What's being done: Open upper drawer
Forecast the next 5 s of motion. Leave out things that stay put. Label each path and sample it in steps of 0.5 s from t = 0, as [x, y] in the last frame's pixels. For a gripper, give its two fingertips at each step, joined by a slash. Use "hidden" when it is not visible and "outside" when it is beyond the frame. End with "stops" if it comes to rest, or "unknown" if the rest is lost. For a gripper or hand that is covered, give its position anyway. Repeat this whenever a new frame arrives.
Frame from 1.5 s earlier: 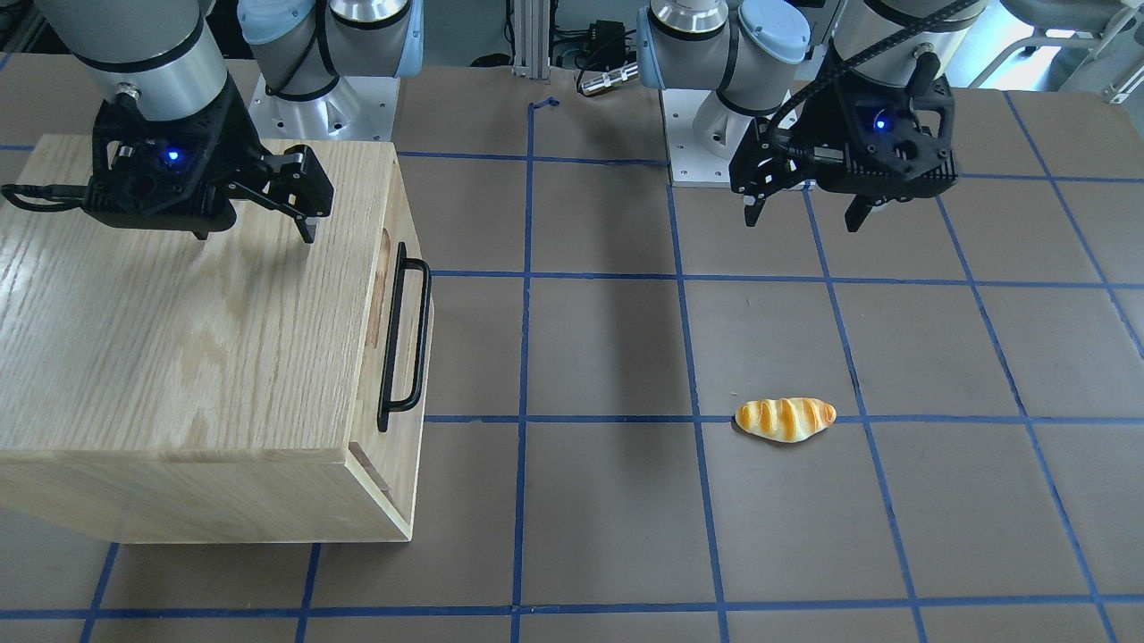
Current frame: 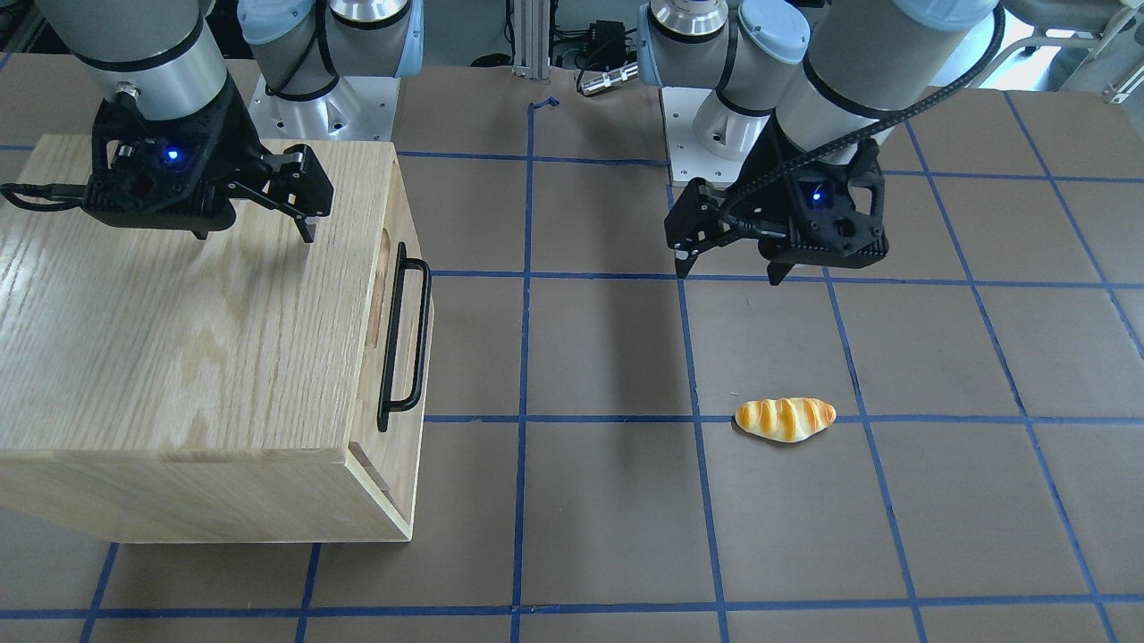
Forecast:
wooden upper drawer with black handle: [256, 329] [256, 329] [256, 329] [256, 329] [256, 329] [263, 329] [283, 329] [304, 329] [346, 329] [390, 329] [425, 329]
robot's left gripper: [770, 277]/[685, 271] [624, 331]/[543, 326] [529, 335]/[448, 325] [501, 332]/[421, 320] [497, 334]/[418, 322] [499, 336]/[421, 323] [510, 337]/[432, 322] [540, 341]/[463, 329] [583, 348]/[507, 337] [627, 347]/[552, 336] [663, 343]/[589, 332]

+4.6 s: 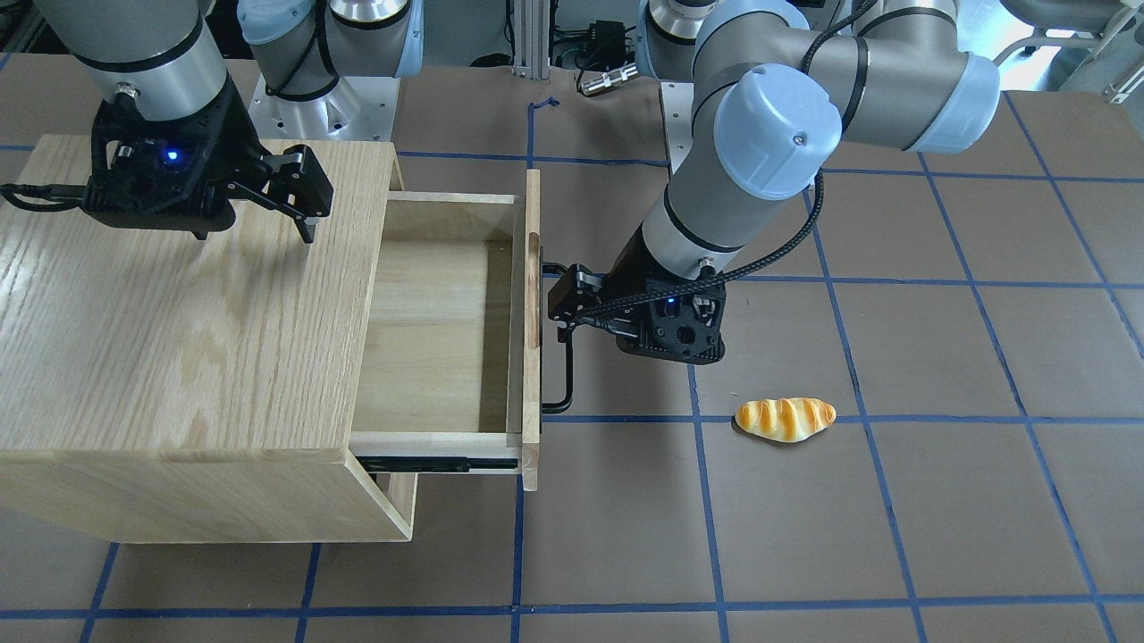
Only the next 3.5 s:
wooden upper drawer with black handle: [402, 329] [434, 329] [455, 329] [470, 329] stops
robot's left gripper: [640, 347]/[565, 335] [667, 342]/[594, 332] [690, 340]/[617, 332] [744, 313]/[669, 307] [847, 225]/[757, 223] [860, 208]/[767, 206] [865, 224]/[770, 221] [866, 227]/[772, 224]

